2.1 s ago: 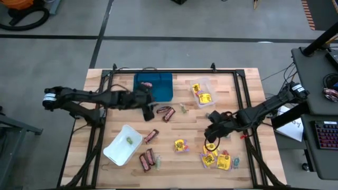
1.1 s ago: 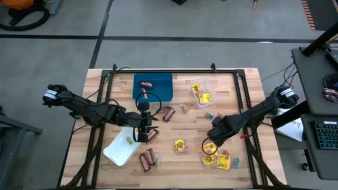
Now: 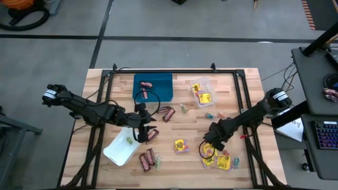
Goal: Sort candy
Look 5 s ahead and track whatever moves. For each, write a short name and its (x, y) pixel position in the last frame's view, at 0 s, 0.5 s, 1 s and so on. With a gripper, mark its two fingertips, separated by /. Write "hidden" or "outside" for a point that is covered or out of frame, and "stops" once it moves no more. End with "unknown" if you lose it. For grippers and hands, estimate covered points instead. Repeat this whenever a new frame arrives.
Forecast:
teal wrapped candy: hidden (200, 132) (174, 131) (158, 130) (146, 131) (139, 134) (138, 137) (137, 139) stops
robot's left gripper: (156, 122)/(156, 127) (145, 129)/(147, 133) (140, 142)/(141, 146) (126, 137)/(128, 141) (120, 127)/(123, 131) (121, 125)/(123, 130) (122, 124)/(124, 128) (122, 123)/(124, 128) (122, 124)/(124, 128) (128, 126)/(130, 131) (142, 133)/(144, 139)
robot's right gripper: (225, 137)/(225, 137) (200, 134)/(200, 134) (173, 132)/(173, 132) (157, 130)/(157, 129) (145, 131)/(145, 131) (138, 134)/(138, 134) (137, 138)/(137, 138) (137, 139)/(137, 139) (138, 141)/(138, 135) (149, 138)/(148, 131) (171, 129)/(171, 122)

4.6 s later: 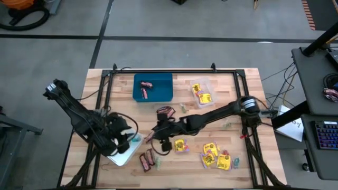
brown chocolate bar: (151, 136) hidden hidden hidden (151, 136) (151, 136) hidden hidden hidden hidden (163, 87)
robot's left gripper: (132, 128)/(134, 133) (145, 133)/(146, 139) (151, 130)/(153, 135) (154, 132)/(156, 136) (153, 129)/(156, 136) (153, 129)/(156, 136) (155, 132)/(156, 134) (158, 125)/(159, 128) (157, 92)/(158, 95) (153, 83)/(154, 86) (154, 82)/(156, 86)
robot's right gripper: (154, 136)/(153, 129) (175, 128)/(175, 121) (183, 126)/(184, 119) stops

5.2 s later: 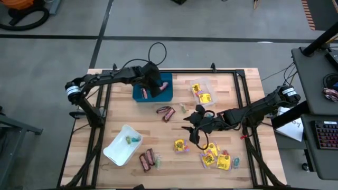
yellow candy packet: (181, 146) (181, 146) (181, 146) (181, 146) (180, 145) (179, 143) (179, 138) (192, 111) (205, 85) hidden hidden
robot's left gripper: (155, 81)/(158, 86) (164, 95)/(165, 100) (164, 118)/(165, 125) (166, 131)/(165, 138) (166, 129)/(167, 135) (167, 128)/(167, 134) (166, 124)/(167, 130) (164, 132)/(163, 138) (164, 128)/(164, 134) stops
robot's right gripper: (182, 127)/(184, 120) (188, 131)/(190, 125) (190, 139)/(191, 133) (186, 145)/(187, 139) (182, 146)/(184, 140) (181, 143)/(181, 143) (182, 138)/(182, 138) (197, 104)/(197, 104) (210, 86)/(210, 86) stops

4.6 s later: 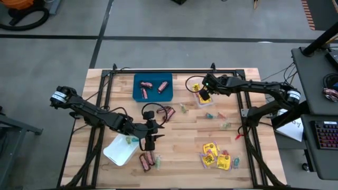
green wrapped candy: (183, 109) (183, 109) (183, 109) (183, 109) hidden hidden hidden hidden hidden (176, 127) (171, 127)
robot's left gripper: (164, 129)/(164, 135) (164, 128)/(164, 134) (158, 125)/(158, 131) (157, 123)/(157, 129) (156, 122)/(157, 128) (156, 121)/(157, 127) (157, 121)/(158, 127) (161, 123)/(161, 129) (166, 134)/(165, 140) (165, 127)/(165, 132) (165, 120)/(166, 128)
robot's right gripper: (209, 86)/(209, 86) (208, 87)/(211, 85) (198, 92)/(202, 88) (187, 106)/(190, 102) (181, 114)/(185, 109) (180, 115)/(184, 111) (181, 111)/(185, 107) (184, 112)/(184, 111) (184, 116)/(184, 116) (175, 131)/(175, 131) (172, 128)/(172, 128)

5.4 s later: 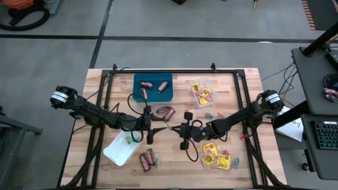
green wrapped candy: (170, 127) hidden hidden hidden hidden hidden hidden hidden (124, 146) stops
robot's left gripper: (166, 121)/(166, 127) (166, 123)/(166, 124) (166, 124)/(166, 124) (137, 125)/(137, 125) (120, 139)/(120, 139) (118, 139)/(119, 142) (125, 134)/(126, 139) (148, 121)/(150, 126) (164, 121)/(165, 127) (166, 116)/(169, 124) (165, 114)/(169, 121)
robot's right gripper: (172, 128)/(172, 128) (171, 128)/(171, 128) (172, 130)/(173, 124) (174, 127)/(176, 120) (174, 124)/(177, 117) (173, 119)/(176, 112) (177, 121)/(179, 115) (180, 119)/(182, 113) (189, 117)/(191, 110) stops

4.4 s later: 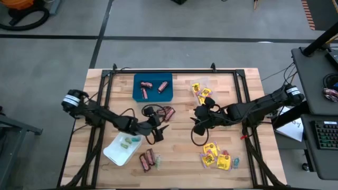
brown chocolate bar: (169, 115) (169, 115) (169, 115) (170, 115) (167, 111) (150, 88) (147, 85) hidden (149, 97) stops
robot's left gripper: (166, 116)/(169, 124) (165, 114)/(169, 121) (165, 115)/(169, 121) (168, 119)/(168, 120) (165, 113)/(165, 113) (147, 89)/(148, 90) (145, 87)/(146, 89) (145, 86)/(149, 89) (156, 101)/(158, 106) (153, 111)/(155, 117) (152, 106)/(154, 112)
robot's right gripper: (191, 117)/(194, 111) (190, 118)/(193, 111) (190, 118)/(193, 111) (190, 118)/(193, 111) (190, 118)/(193, 111) (190, 118)/(193, 111) (191, 118)/(194, 112) (197, 120)/(201, 114) (208, 122)/(212, 117) (211, 116)/(215, 112) (210, 119)/(214, 114)

